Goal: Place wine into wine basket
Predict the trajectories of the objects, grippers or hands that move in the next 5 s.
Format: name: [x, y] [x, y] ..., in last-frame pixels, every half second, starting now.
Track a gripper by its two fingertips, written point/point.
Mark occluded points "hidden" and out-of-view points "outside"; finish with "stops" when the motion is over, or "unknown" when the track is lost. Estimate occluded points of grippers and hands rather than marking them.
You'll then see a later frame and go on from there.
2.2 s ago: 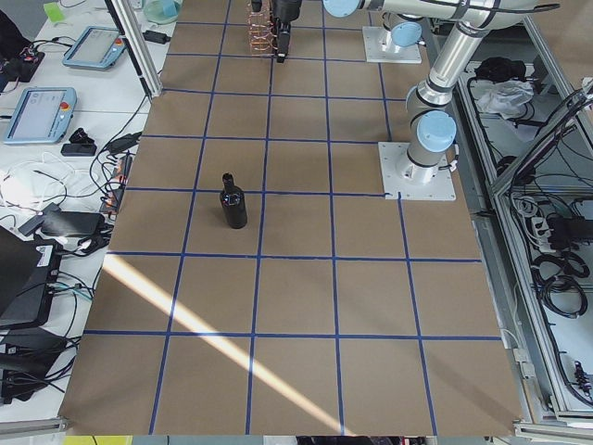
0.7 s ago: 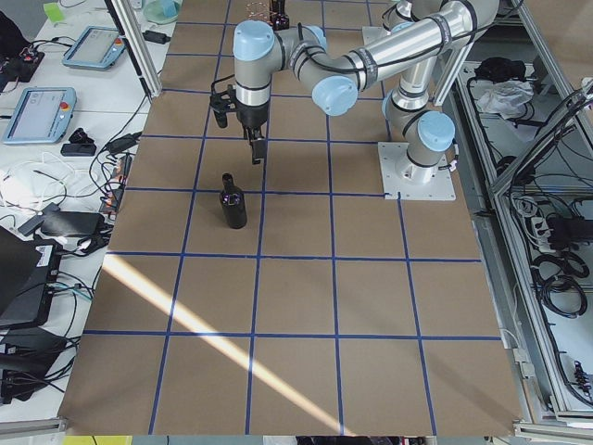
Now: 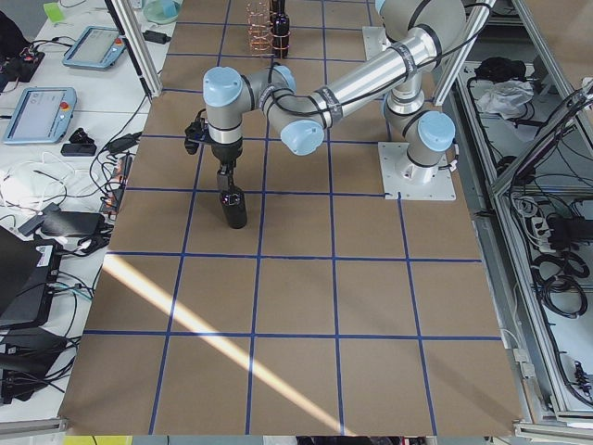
dark wine bottle: [233, 203] [233, 203] [233, 203] [233, 202] [233, 201] [245, 173] [258, 139] [277, 119] [297, 101] [311, 91] [313, 93]
robot's left gripper: [227, 192]/[232, 168] [224, 199]/[230, 174] [225, 198]/[229, 176] [226, 191]/[228, 182] [227, 188]/[228, 179] [237, 170]/[238, 161] [255, 128]/[253, 120] [271, 83]/[268, 76] [300, 71]/[297, 65] [312, 73]/[309, 68] [314, 75]/[311, 69]

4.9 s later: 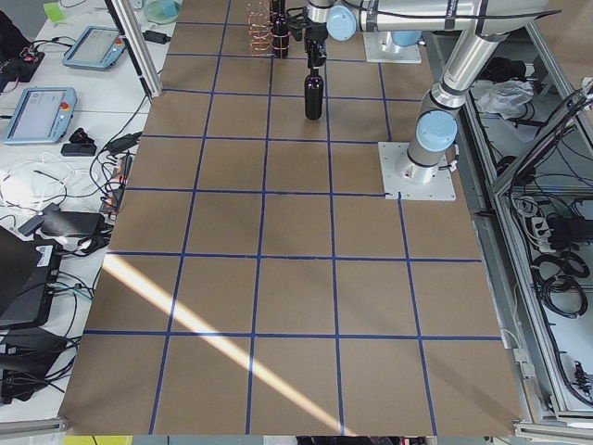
robot's left gripper: [314, 75]/[311, 70] [313, 73]/[310, 68] [310, 72]/[307, 67] [309, 73]/[305, 68] [306, 76]/[303, 70] [308, 78]/[301, 68] [297, 61]/[287, 45] [286, 60]/[281, 40] [297, 64]/[293, 43] [292, 69]/[285, 47] [291, 75]/[282, 53]
robot's right gripper: outside outside outside outside outside outside outside outside [293, 32]/[296, 17] [296, 62]/[299, 48] [298, 73]/[302, 58]

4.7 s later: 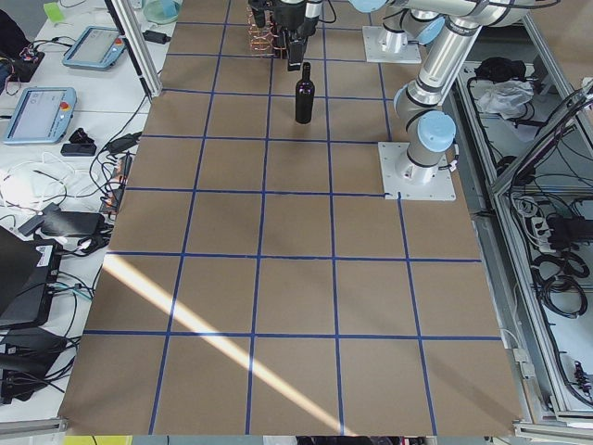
dark wine bottle: [305, 96] [305, 96] [305, 96] [304, 94] [304, 93] [306, 62] [307, 21] [304, 3] hidden hidden hidden
robot's left gripper: [291, 71]/[283, 49] [291, 76]/[282, 54] [287, 74]/[278, 53] [286, 74]/[278, 52] [288, 75]/[279, 53] [290, 73]/[282, 52] [298, 59]/[290, 41] [291, 64]/[289, 46] [283, 63]/[284, 45] [275, 59]/[276, 41] [275, 54]/[275, 35]
robot's right gripper: [298, 69]/[301, 55] [301, 77]/[304, 63] [304, 82]/[307, 68] [306, 80]/[308, 72] [308, 79]/[309, 74] [307, 40]/[307, 35] outside outside outside outside outside

